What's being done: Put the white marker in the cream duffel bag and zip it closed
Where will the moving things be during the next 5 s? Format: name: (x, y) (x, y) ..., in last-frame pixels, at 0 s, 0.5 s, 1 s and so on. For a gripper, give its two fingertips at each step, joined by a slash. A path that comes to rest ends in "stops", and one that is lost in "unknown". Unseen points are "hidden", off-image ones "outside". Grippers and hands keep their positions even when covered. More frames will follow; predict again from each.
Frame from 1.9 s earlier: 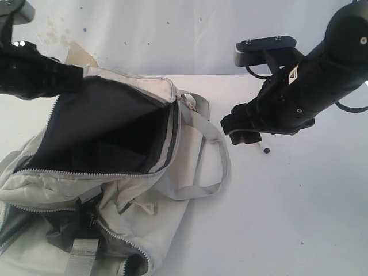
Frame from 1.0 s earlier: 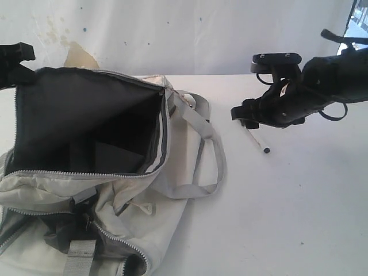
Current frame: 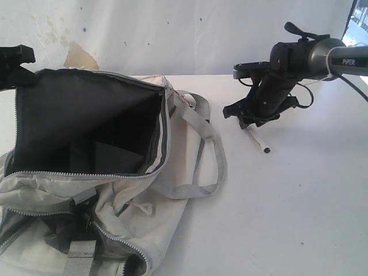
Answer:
white marker: (254, 133) (255, 126) (249, 111) (188, 116) (143, 142) (136, 146) (137, 144) stops
robot's left gripper: (34, 80)/(35, 80) (33, 82)/(34, 82) (33, 83)/(34, 82) (33, 83)/(34, 82) (33, 83)/(35, 83) (34, 84)/(35, 84) (34, 84)/(35, 84) (34, 85)/(36, 84) (36, 86)/(37, 86) (37, 87)/(38, 87) (46, 90)/(49, 90)
robot's right gripper: (241, 127)/(256, 125) (245, 133)/(251, 132) (244, 107)/(250, 106) (178, 109)/(184, 111) (125, 131)/(132, 133) (129, 122)/(136, 124) (116, 129)/(145, 139) (133, 130)/(149, 133) (189, 133)/(189, 133) (252, 114)/(252, 114) (286, 108)/(286, 108)

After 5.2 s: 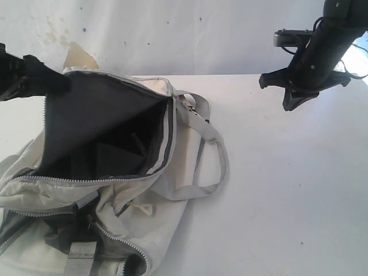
robot's left gripper: (55, 90)/(74, 87) (84, 99)/(108, 102) (78, 96)/(108, 80) (86, 74)/(115, 56) (79, 77)/(109, 68) (77, 72)/(107, 68) (71, 78)/(99, 74) (85, 84)/(112, 73) (119, 61)/(146, 51) (145, 49)/(164, 63) (160, 68)/(178, 81)
robot's right gripper: (284, 108)/(285, 108) (267, 105)/(267, 105) (210, 85)/(220, 92) (187, 97)/(195, 90) (185, 110)/(195, 97) (178, 111)/(187, 98) (178, 105)/(178, 105) (188, 109)/(188, 109) (188, 115)/(189, 115) (189, 119)/(189, 119) (191, 120)/(191, 120)

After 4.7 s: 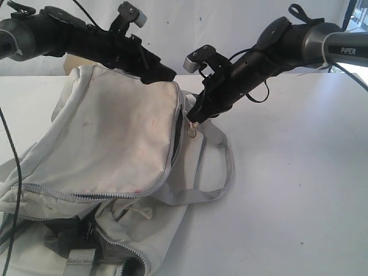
robot's left gripper: (159, 61)/(176, 77) (154, 62)/(178, 68) (165, 82)/(189, 94) (172, 88)/(178, 90) (173, 87)/(174, 87) (166, 77)/(168, 77) (167, 79)/(168, 79) (161, 80)/(162, 80) stops
robot's right gripper: (190, 120)/(190, 120) (191, 120)/(191, 120) (191, 119)/(191, 119) (186, 120)/(186, 120) (195, 121)/(196, 121) (194, 129)/(194, 129) (179, 128)/(192, 118) (181, 128)/(192, 118) (169, 125)/(178, 114) (172, 119)/(175, 117) (174, 122)/(174, 122)

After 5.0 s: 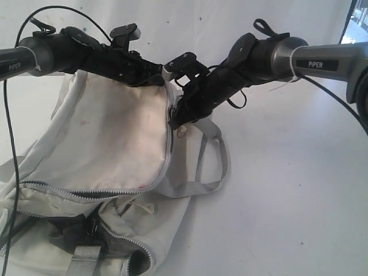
robot's left gripper: (161, 81)/(163, 81) (156, 81)/(157, 81) (155, 80)/(156, 80) (152, 79)/(154, 79) (152, 80)/(153, 80) (151, 83)/(152, 83) (149, 81)/(151, 81) (135, 76)/(159, 73) (121, 56)/(144, 61) (91, 70)/(114, 76) (53, 111)/(78, 122)
robot's right gripper: (174, 122)/(174, 122) (179, 128)/(179, 128) (181, 134)/(181, 134) (174, 155)/(174, 155) (152, 189)/(152, 189) (109, 196)/(110, 196) (99, 201)/(104, 196) (109, 212)/(141, 192) (160, 179)/(191, 168) (186, 160)/(215, 154) (179, 135)/(209, 132)

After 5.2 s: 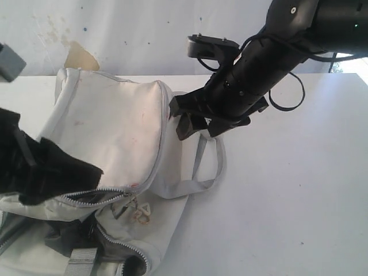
robot's left gripper: (77, 169)/(101, 180) (111, 210)/(137, 217) (126, 210)/(153, 221) (122, 198)/(157, 216) (107, 190)/(133, 196) (113, 211)/(139, 208) (128, 206)/(153, 202) (136, 210)/(140, 209) (121, 209)/(123, 208) (122, 207)/(123, 208) (125, 206)/(125, 206)
robot's right gripper: (178, 136)/(208, 133) (173, 132)/(203, 131) (173, 132)/(203, 131) (173, 130)/(202, 129) (163, 133)/(193, 137) (151, 124)/(181, 133) (150, 124)/(181, 134) (152, 127)/(182, 136) (147, 126)/(176, 139) (123, 160)/(150, 173) (118, 163)/(141, 176)

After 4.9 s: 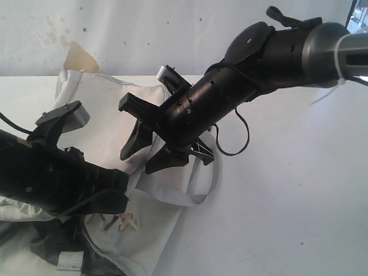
cream duffel bag: (99, 177) (98, 178) (99, 179) (99, 180) (102, 178) (105, 176) (108, 175) (111, 174) stops
robot's left gripper: (124, 207)/(125, 207) (125, 213)/(125, 213) (113, 217)/(114, 217) (93, 221)/(94, 221) (27, 211)/(28, 212) (18, 201)/(18, 201) outside/(37, 206) outside/(27, 124) outside outside/(1, 104) outside
robot's right gripper: (119, 157)/(144, 170) (125, 175)/(128, 177) (130, 174)/(133, 176) (139, 176)/(142, 177) (149, 168)/(151, 169) (151, 154)/(154, 155) (148, 140)/(173, 151) (167, 122)/(195, 128) (223, 127)/(242, 129) (296, 127)/(296, 127) (319, 131)/(319, 131)

